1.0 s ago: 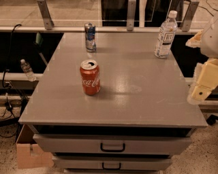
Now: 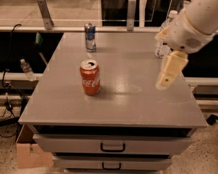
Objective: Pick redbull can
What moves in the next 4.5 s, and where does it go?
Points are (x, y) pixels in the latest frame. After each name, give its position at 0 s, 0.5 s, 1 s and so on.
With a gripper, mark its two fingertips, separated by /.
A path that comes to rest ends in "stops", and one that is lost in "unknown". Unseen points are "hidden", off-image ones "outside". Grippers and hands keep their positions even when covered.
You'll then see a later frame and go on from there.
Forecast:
blue and silver Red Bull can: (90, 37) (90, 37) (90, 37) (90, 37) (90, 37) (90, 37) (90, 37) (90, 36) (91, 33) (96, 26)
robot gripper: (160, 87)/(156, 37) (143, 76)/(141, 31) (126, 64)/(125, 24) (111, 58)/(114, 21) (97, 53)/(103, 18) (86, 47)/(94, 18) (85, 44)/(91, 25) (84, 40)/(89, 29) (85, 36)/(90, 27) (90, 30)/(95, 20)

